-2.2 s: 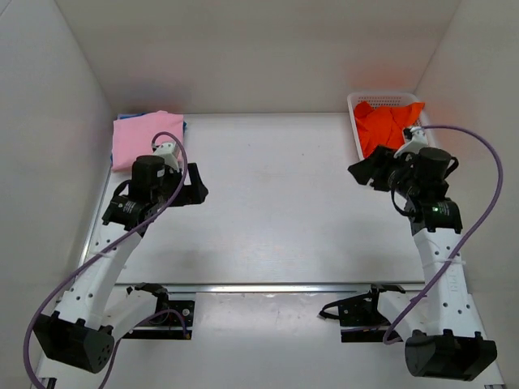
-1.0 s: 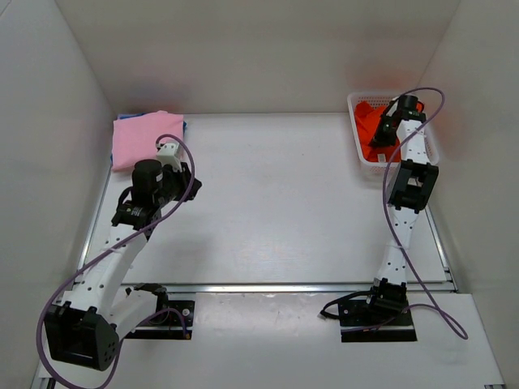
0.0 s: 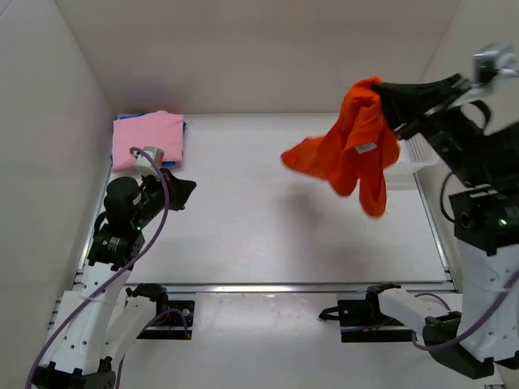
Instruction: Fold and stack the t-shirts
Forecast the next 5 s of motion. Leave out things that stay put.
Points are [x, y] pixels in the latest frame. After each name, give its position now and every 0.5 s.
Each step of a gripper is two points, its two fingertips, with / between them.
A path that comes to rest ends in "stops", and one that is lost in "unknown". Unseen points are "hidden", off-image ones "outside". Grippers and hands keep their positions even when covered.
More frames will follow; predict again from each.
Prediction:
orange t-shirt: [354, 149] [277, 217] [262, 222] [262, 222] [262, 222] [252, 220] [218, 215] [214, 223] [218, 226] [220, 221] [226, 183]
robot's left gripper: [195, 182]/[195, 182] [198, 192]/[198, 192] [249, 231]/[254, 231] [277, 229]/[287, 228] [280, 231]/[288, 229] [285, 200]/[285, 200] [195, 146]/[195, 146] [202, 180]/[202, 180] [202, 182]/[202, 182] [202, 184]/[202, 184] [181, 94]/[181, 94]
robot's right gripper: [365, 81]/[368, 79] [255, 167]/[263, 166] [296, 170]/[308, 170] [312, 184]/[323, 186] [318, 185]/[328, 187] [318, 198]/[328, 200] [289, 213]/[298, 214] [265, 228]/[274, 229] [267, 221]/[275, 225] [265, 221]/[266, 222] [298, 103]/[300, 104]

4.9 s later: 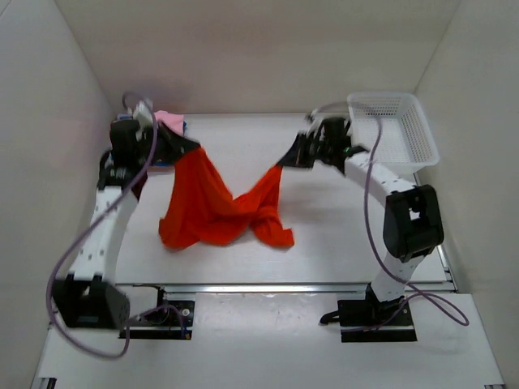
orange t-shirt: [219, 207] [248, 113] [270, 203] [276, 212] [274, 210] [270, 204] [266, 205] stops
robot's left gripper: [197, 142]/[197, 142] [171, 111]/[171, 111] [193, 235]/[201, 229] [203, 238]/[204, 237] [198, 234]/[198, 234] [176, 204]/[176, 204] [178, 214]/[190, 206] [211, 224]/[216, 221] [221, 219]/[231, 215] [227, 217]/[235, 214] [228, 218]/[228, 218]
robot's right gripper: [277, 164]/[278, 165] [319, 119]/[320, 119] [314, 235]/[324, 239] [329, 227]/[341, 232] [331, 231]/[333, 231] [329, 154]/[332, 154] [331, 213]/[340, 215] [331, 228]/[338, 230] [329, 226]/[336, 228] [332, 225]/[339, 227] [327, 227]/[337, 230]

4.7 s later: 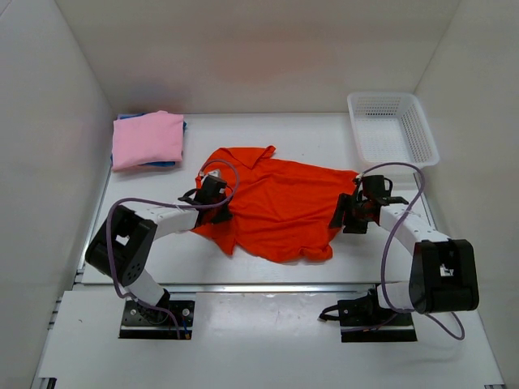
orange t-shirt: [267, 205] [264, 203] [259, 196] [255, 191] [258, 192] [262, 193] [263, 194] [264, 193] [269, 163] [260, 175] [253, 156]
robot's left gripper: [230, 216]/[230, 216] [214, 204]/[214, 204] [186, 217]/[186, 217] [189, 222]/[189, 222] [188, 221]/[188, 221] [189, 221]/[189, 221] [189, 221]/[189, 221] [189, 222]/[189, 222] [162, 130]/[162, 130] [114, 92]/[114, 92] [169, 104]/[169, 104]
robot's right gripper: [329, 226]/[343, 230] [325, 217]/[327, 217] [316, 178]/[327, 178] [327, 197]/[339, 201] [322, 200]/[323, 201] [326, 204]/[337, 206] [343, 219]/[354, 225] [341, 210]/[343, 211] [376, 132]/[378, 133] [392, 110]/[395, 111] [345, 127]/[347, 128]

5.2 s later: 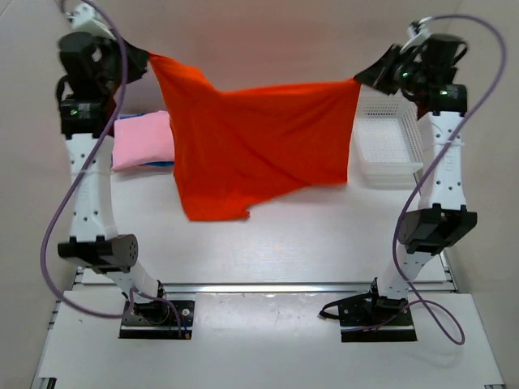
orange t-shirt: [251, 135] [268, 134] [266, 190] [259, 183] [225, 207] [255, 221] [256, 142] [266, 167] [266, 197] stops
robot's left gripper: [146, 52]/[146, 52] [176, 163]/[176, 163] [192, 215]/[192, 215] [169, 165]/[169, 165] [127, 104]/[127, 104] [187, 142]/[187, 142] [145, 47]/[145, 47] [186, 197]/[186, 197] [185, 200]/[206, 197] [186, 204]/[208, 201] [190, 202]/[206, 200]
robot's right gripper: [356, 77]/[358, 78] [351, 170]/[352, 171] [346, 203]/[347, 205] [355, 180]/[357, 181] [363, 143]/[365, 142] [336, 145]/[338, 146] [383, 75]/[385, 76] [348, 183]/[349, 184] [347, 212]/[348, 214] [348, 223]/[350, 225] [346, 224]/[348, 225]

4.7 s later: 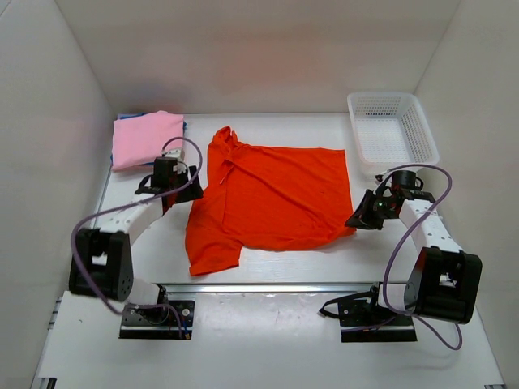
orange t-shirt: [268, 199] [261, 197] [255, 194] [255, 193] [255, 194] [256, 194] [256, 194] [257, 193] [261, 192] [259, 196] [257, 197]
robot's left gripper: [182, 195]/[202, 192] [196, 204]/[196, 204] [168, 190]/[168, 190] [174, 206]/[174, 206] [163, 181]/[178, 175] [182, 219]/[197, 215] [188, 225]/[206, 221] [200, 226]/[200, 226] [184, 199]/[184, 199] [185, 205]/[185, 205] [182, 209]/[182, 209]
robot's right gripper: [346, 224]/[348, 225] [347, 223]/[349, 224] [357, 221]/[359, 222] [350, 218]/[352, 219] [349, 209]/[350, 210] [346, 209]/[348, 211] [346, 209]/[347, 211] [345, 212]/[347, 213] [346, 221]/[354, 226] [338, 241]/[345, 245] [338, 239]/[340, 240]

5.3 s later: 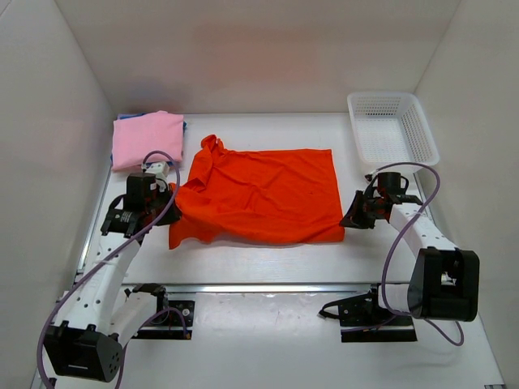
orange t-shirt: [256, 197] [256, 197] [255, 196] [255, 195] [255, 195] [255, 195] [255, 197] [262, 163] [236, 183] [264, 196] [260, 96]
robot's left gripper: [180, 213]/[180, 213] [178, 215]/[178, 215] [179, 217]/[179, 217] [179, 218]/[179, 218] [180, 220]/[180, 220] [180, 219]/[180, 219] [181, 221]/[181, 221] [160, 120]/[160, 120] [124, 100]/[124, 100] [168, 110]/[168, 110] [155, 75]/[155, 75]
robot's right gripper: [340, 223]/[343, 224] [340, 222]/[342, 222] [339, 219]/[341, 220] [335, 208]/[344, 213] [341, 221]/[353, 227] [329, 230]/[341, 235] [332, 232]/[334, 233] [365, 150]/[367, 151] [380, 129]/[383, 129] [359, 132]/[361, 133] [375, 100]/[377, 101]

